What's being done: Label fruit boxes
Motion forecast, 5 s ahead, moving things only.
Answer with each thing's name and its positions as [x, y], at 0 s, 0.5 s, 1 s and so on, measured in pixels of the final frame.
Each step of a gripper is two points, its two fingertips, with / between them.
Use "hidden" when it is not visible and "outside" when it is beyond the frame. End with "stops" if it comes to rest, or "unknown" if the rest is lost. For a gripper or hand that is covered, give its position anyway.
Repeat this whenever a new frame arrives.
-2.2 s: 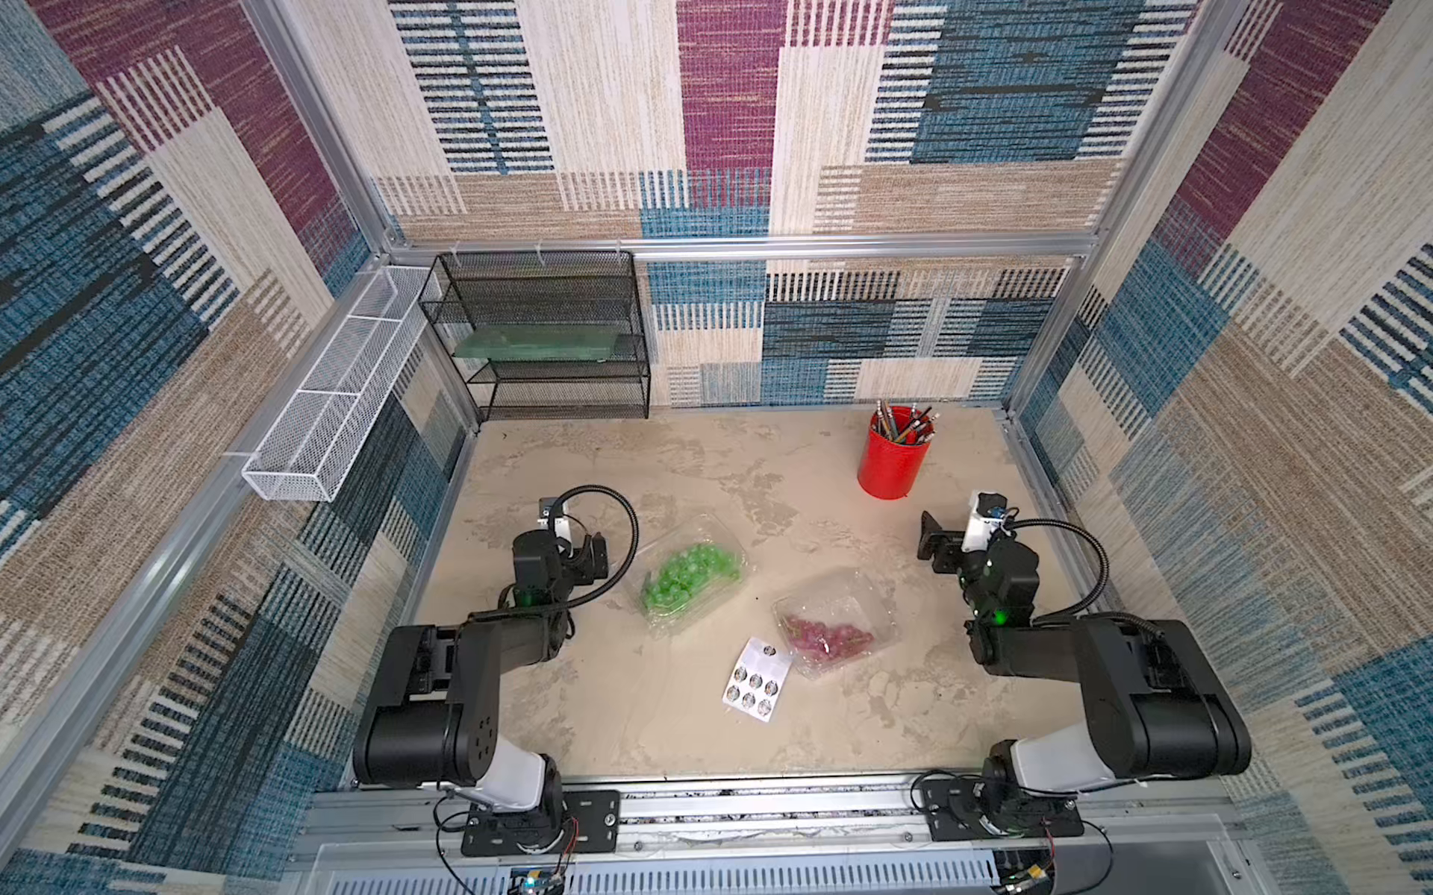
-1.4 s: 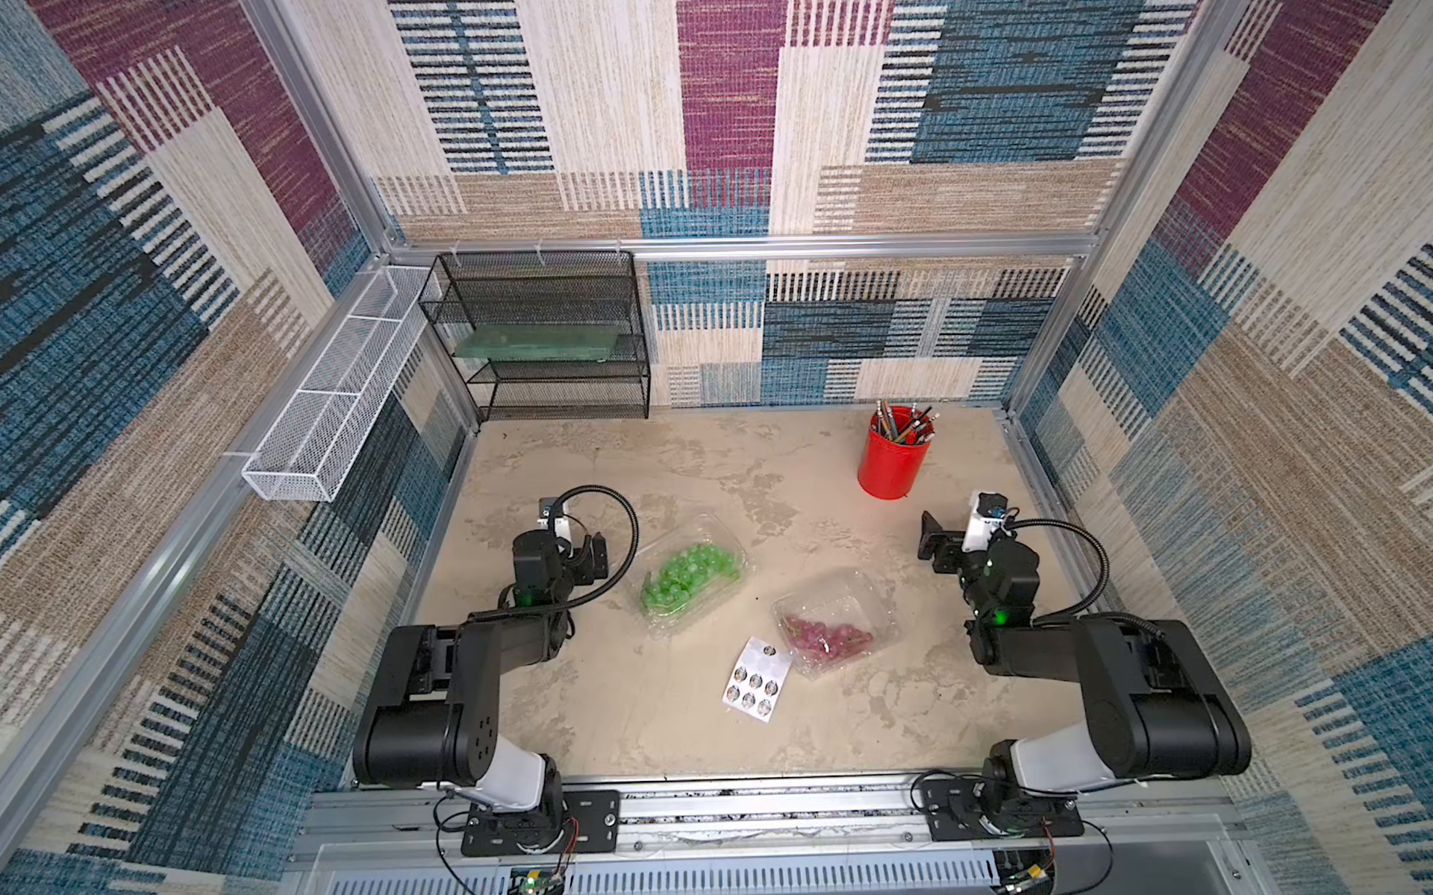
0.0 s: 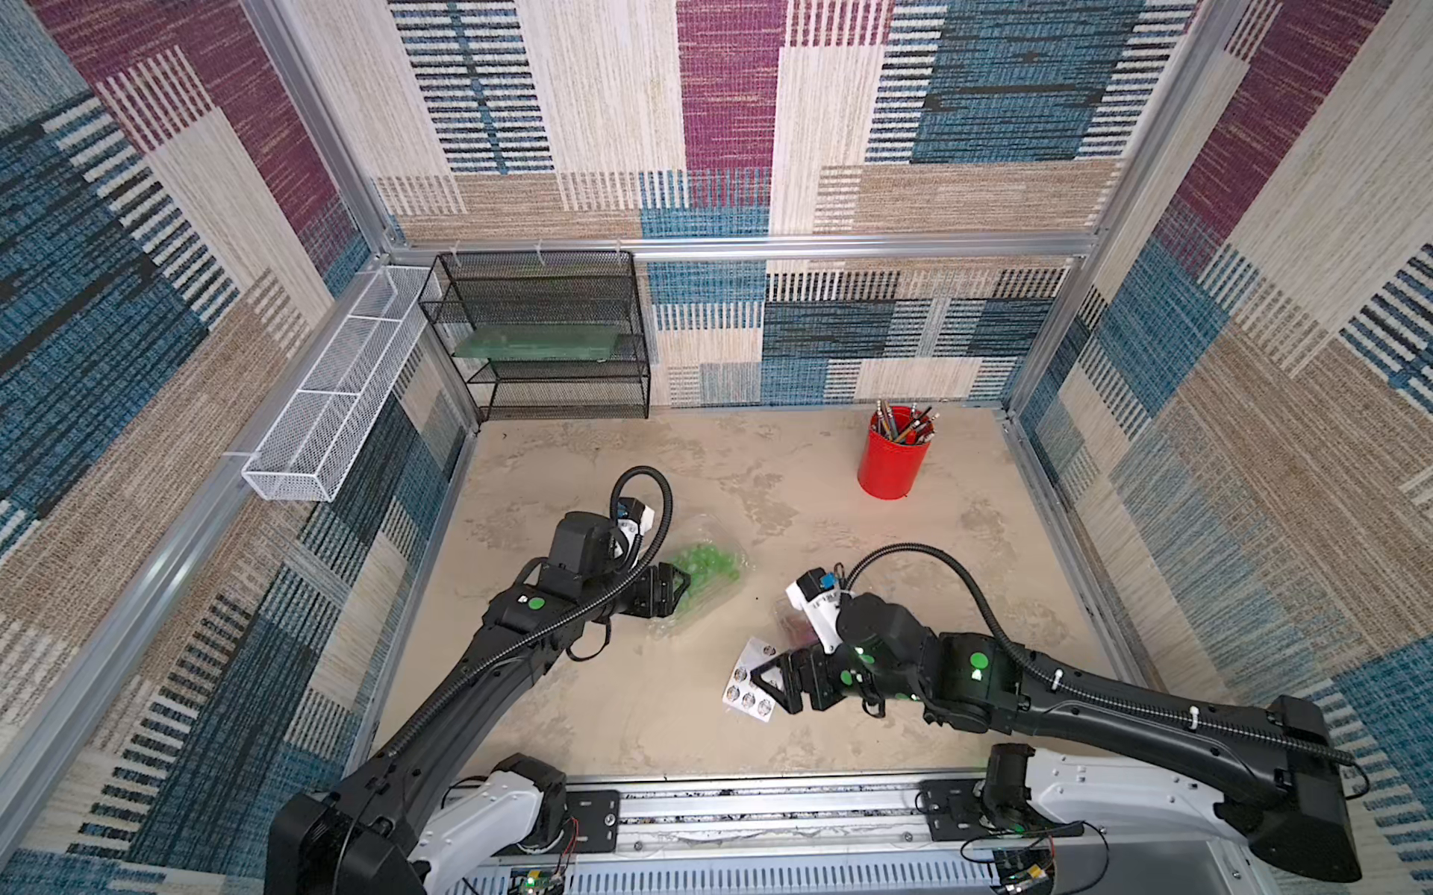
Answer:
white sticker sheet: [757, 678] [757, 678] [757, 678] [757, 678] [757, 678] [757, 678] [752, 677] [746, 672] [761, 636] [781, 584] [790, 575]
clear box of red grapes: [833, 622] [831, 620] [825, 598] [822, 575] [822, 575] [822, 575] [819, 572] [815, 565] stops
robot's left gripper: [649, 575]/[687, 579] [663, 592]/[696, 597] [698, 626]/[727, 632] [681, 623]/[715, 629] [685, 607]/[717, 615] [684, 611]/[716, 618] [682, 610]/[714, 617] [680, 611]/[711, 619] [681, 609]/[712, 619] [720, 599]/[740, 631] [744, 585]/[759, 624]
robot's right gripper: [754, 674]/[795, 656] [768, 709]/[809, 701] [785, 650]/[824, 649] [793, 609]/[830, 604] [792, 676]/[812, 678] [786, 676]/[801, 682] [772, 674]/[784, 679] [767, 668]/[770, 669] [773, 646]/[773, 646] [817, 578]/[817, 578] [819, 588]/[819, 587]

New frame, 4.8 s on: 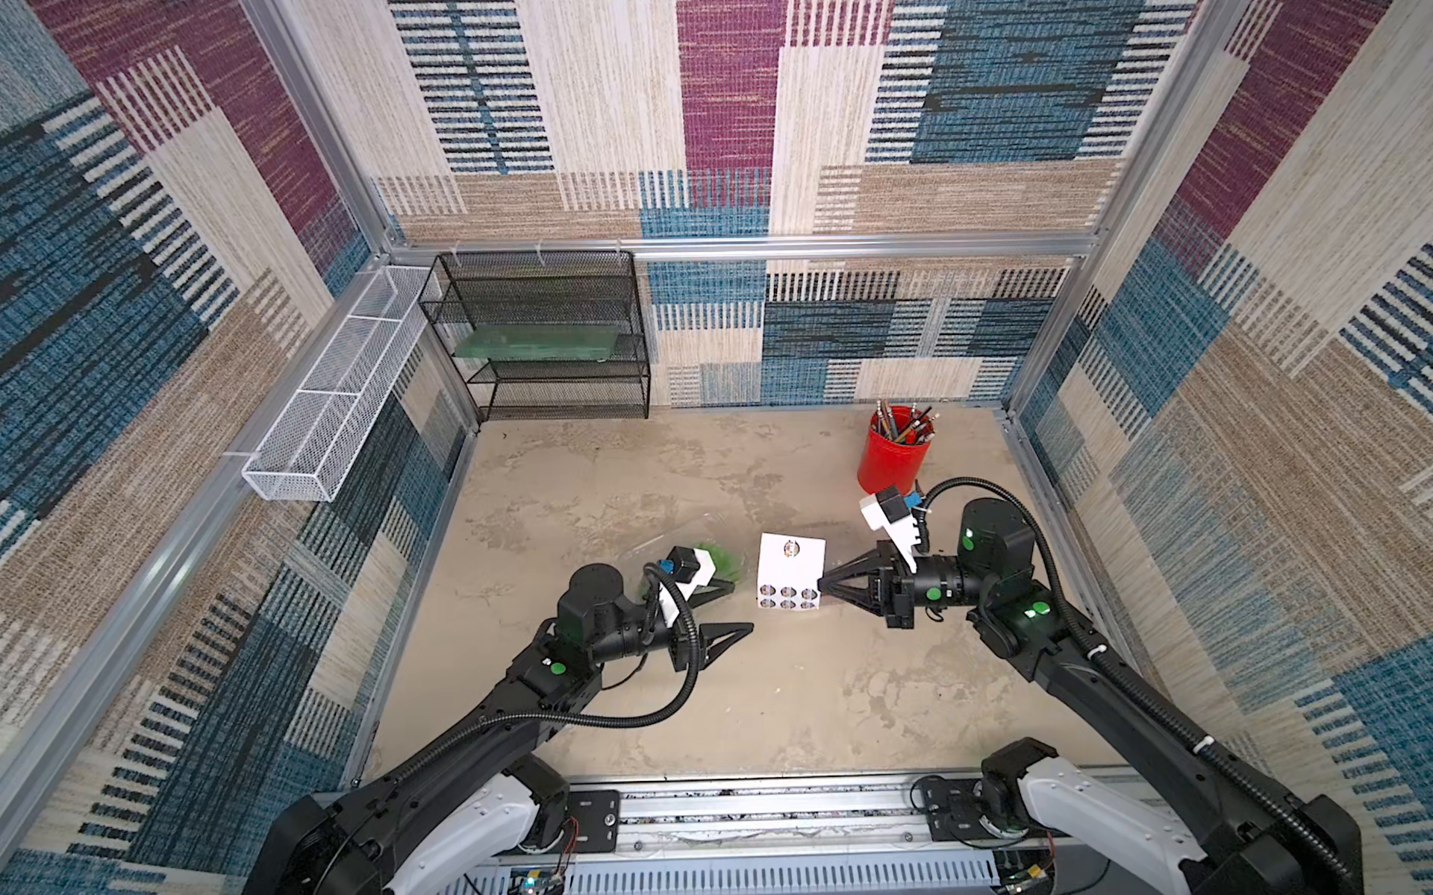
robot's left gripper: [734, 588]/[751, 626] [761, 588]/[771, 625] [776, 590]/[784, 618] [781, 599]/[783, 610] [775, 600]/[775, 601] [779, 612]/[779, 612] [786, 619]/[786, 620] [786, 617]/[787, 625] stops
robot's right gripper: [819, 583]/[819, 582] [818, 592]/[818, 591] [815, 595]/[815, 594] [815, 594]/[815, 593] [834, 585]/[838, 560] [825, 607]/[830, 570] [807, 607]/[807, 603] stops

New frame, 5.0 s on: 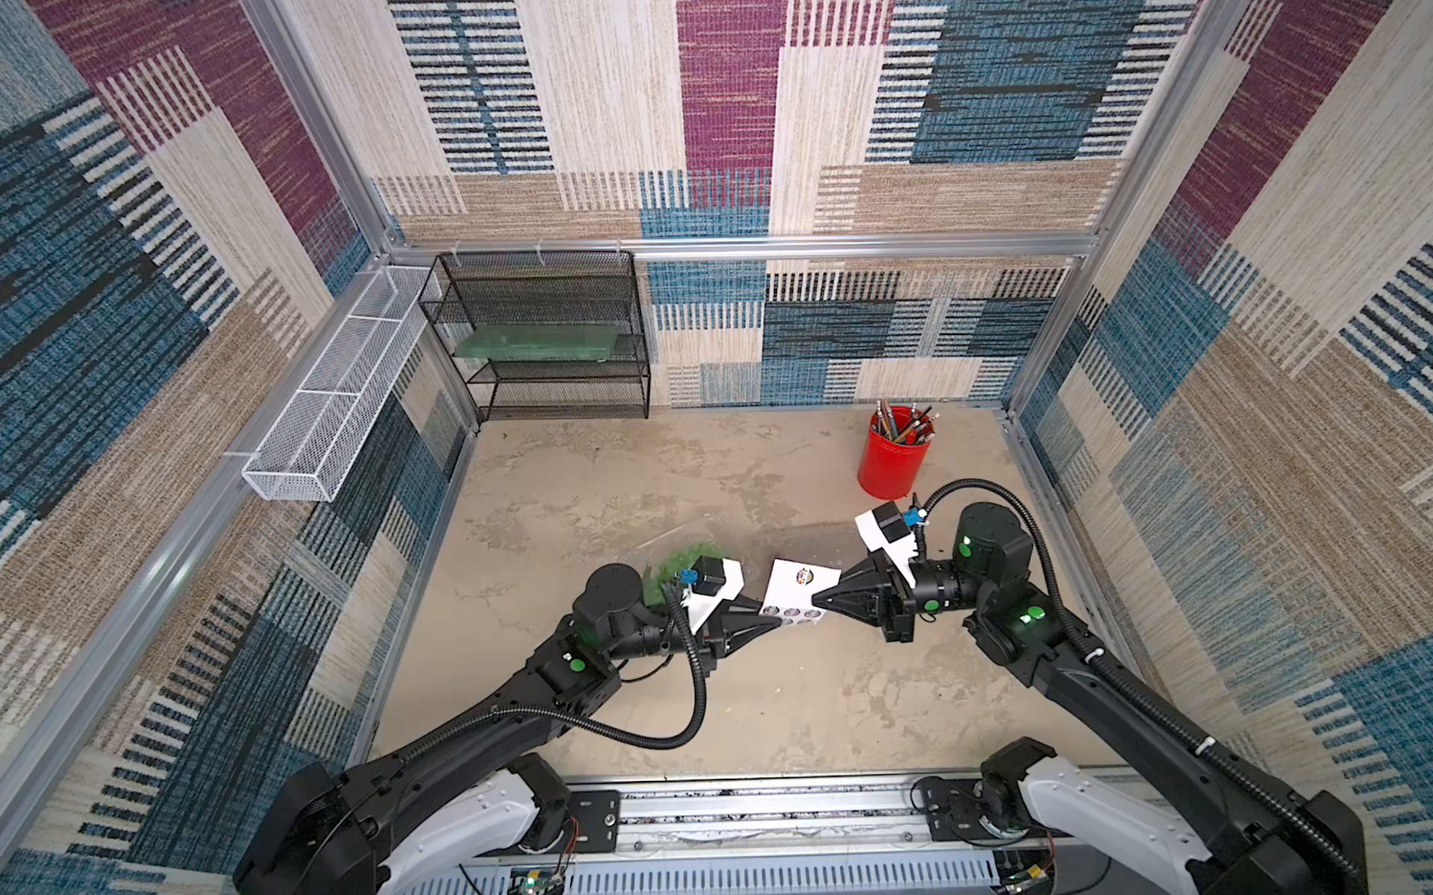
white sticker sheet: [799, 591] [801, 591] [803, 592] [799, 589] [797, 594] [793, 589] [795, 588] [790, 590] [790, 596] [797, 611] [801, 620]
robot's left gripper: [777, 611]/[779, 621] [773, 614]/[776, 622] [775, 611]/[778, 621] [777, 615]/[777, 615] [771, 612]/[772, 612] [771, 616]/[771, 616] [772, 616]/[772, 616] [772, 619]/[772, 620] [774, 623]/[774, 623] [771, 638]/[771, 639] [771, 646]/[771, 647]
robot's right gripper: [813, 598]/[813, 597] [816, 599]/[816, 597] [816, 598]/[816, 597] [816, 598]/[816, 596] [825, 615]/[829, 588] [841, 598]/[856, 566] [804, 628]/[809, 597] [784, 639]/[786, 607] [777, 644]/[778, 614] [806, 614]/[814, 558] [802, 640]/[796, 587]

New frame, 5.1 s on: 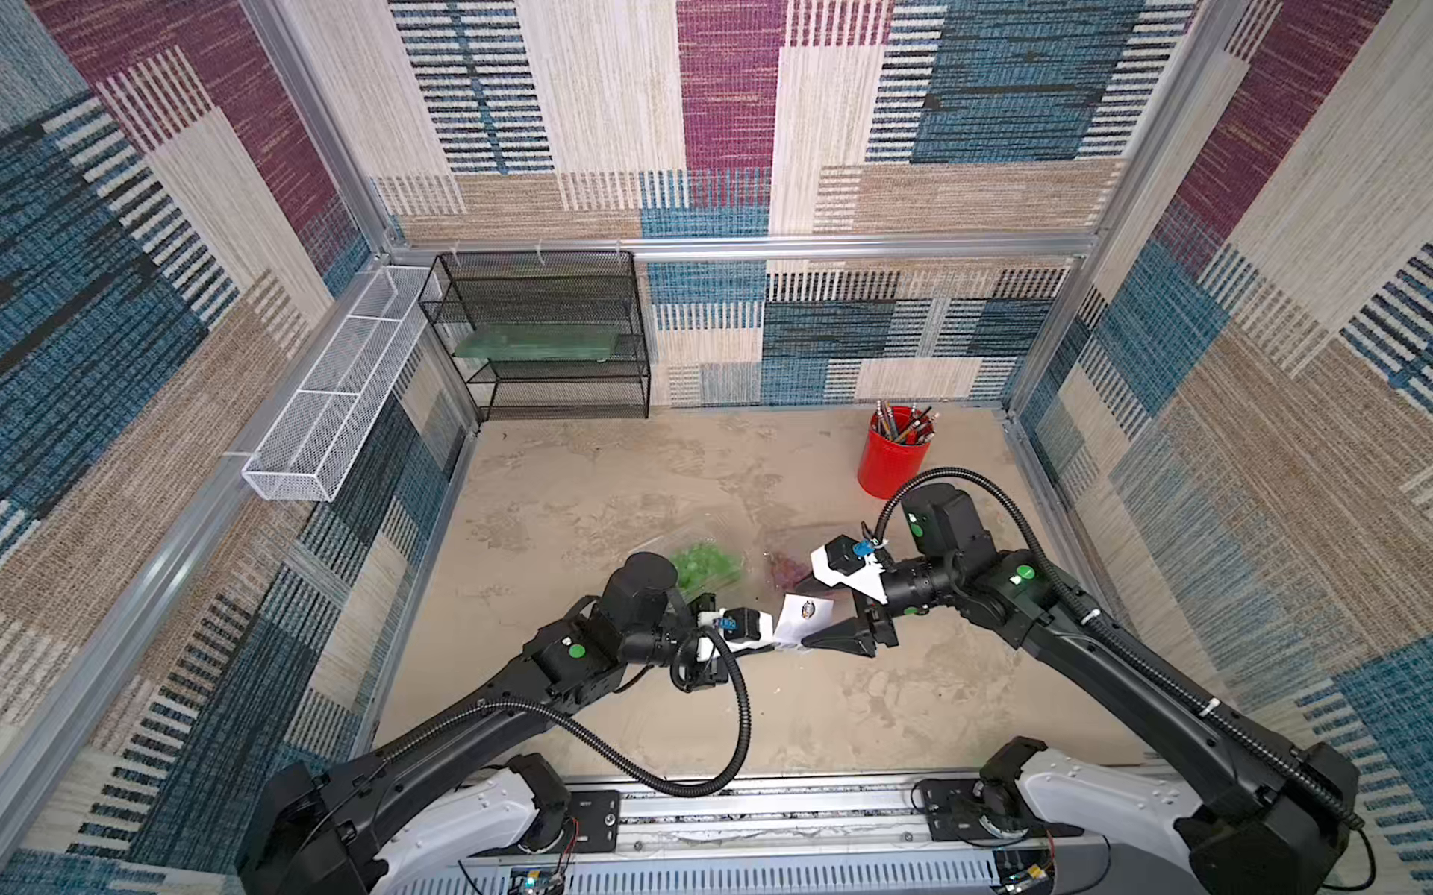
robot's left gripper: [771, 647]/[771, 647] [767, 640]/[767, 641] [769, 638]/[770, 647] [771, 639]/[772, 644] [769, 632]/[769, 633] [773, 620]/[774, 620] stops
robot's right gripper: [802, 641]/[795, 591] [803, 628]/[800, 615] [804, 618]/[804, 616] [804, 620]/[804, 618] [813, 623]/[810, 593] [816, 639]/[819, 608] [790, 642]/[791, 613] stops

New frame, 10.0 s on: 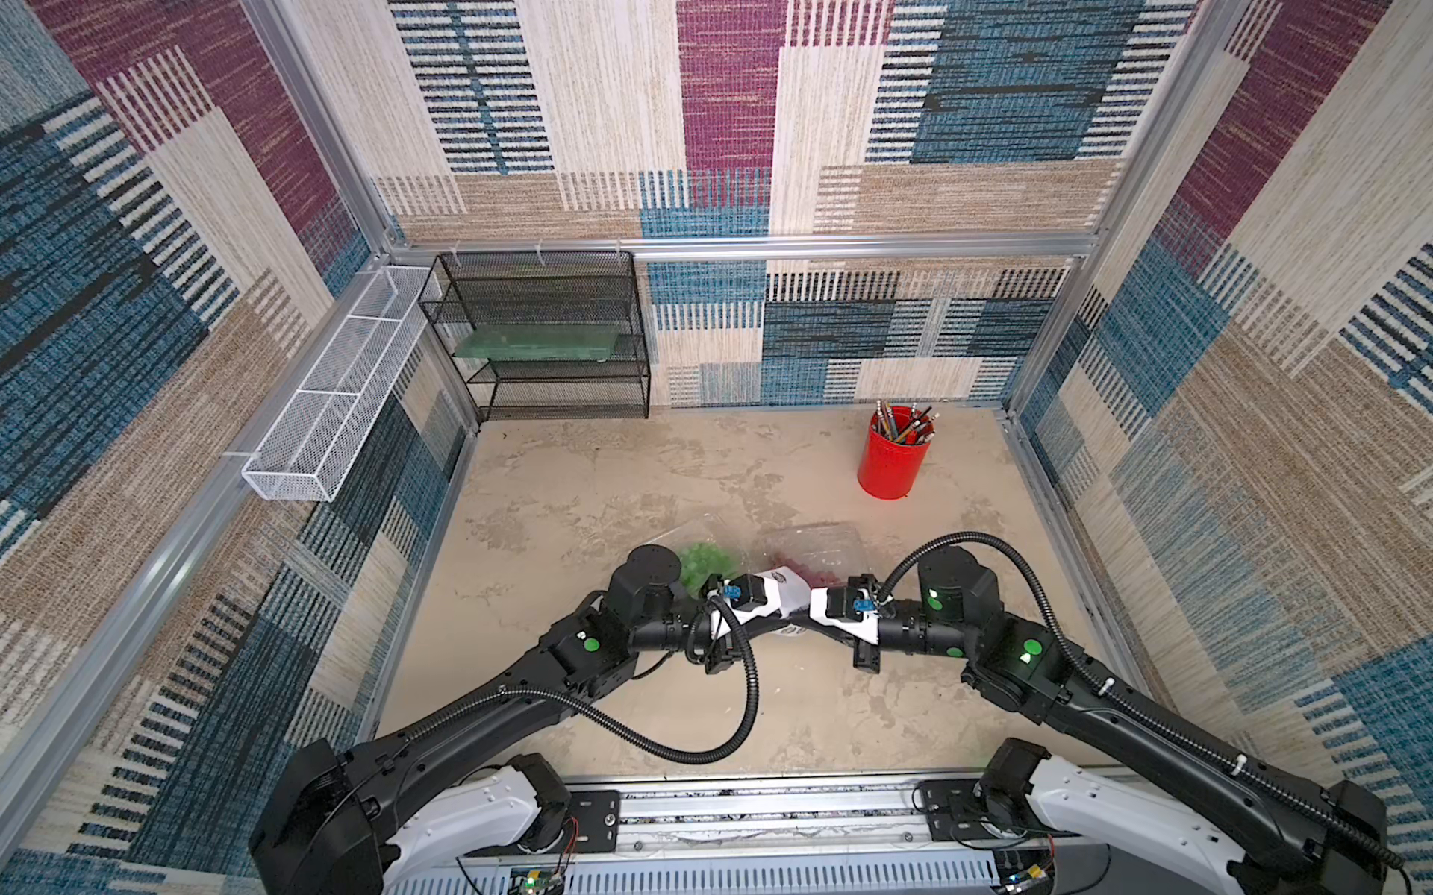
white sticker sheet: [786, 600] [787, 599] [790, 595] [795, 591] [814, 591] [817, 589] [811, 584] [803, 585] [793, 619] [783, 673] [779, 685]
robot's left gripper: [787, 622]/[787, 623] [783, 620]/[786, 633] [784, 619]/[786, 629] [787, 621]/[787, 621] [787, 615]/[787, 616] [787, 613]/[787, 614] [787, 611]/[787, 612] [787, 606]/[787, 607] [776, 646]/[776, 646] [783, 689]/[783, 689] [766, 692]/[767, 693]
robot's right gripper: [791, 620]/[791, 618] [794, 616]/[794, 614] [794, 613]/[795, 612] [794, 612]/[794, 610] [794, 616]/[794, 614] [792, 620]/[792, 618] [791, 622]/[791, 620] [794, 624]/[794, 622] [829, 574]/[829, 573] stops

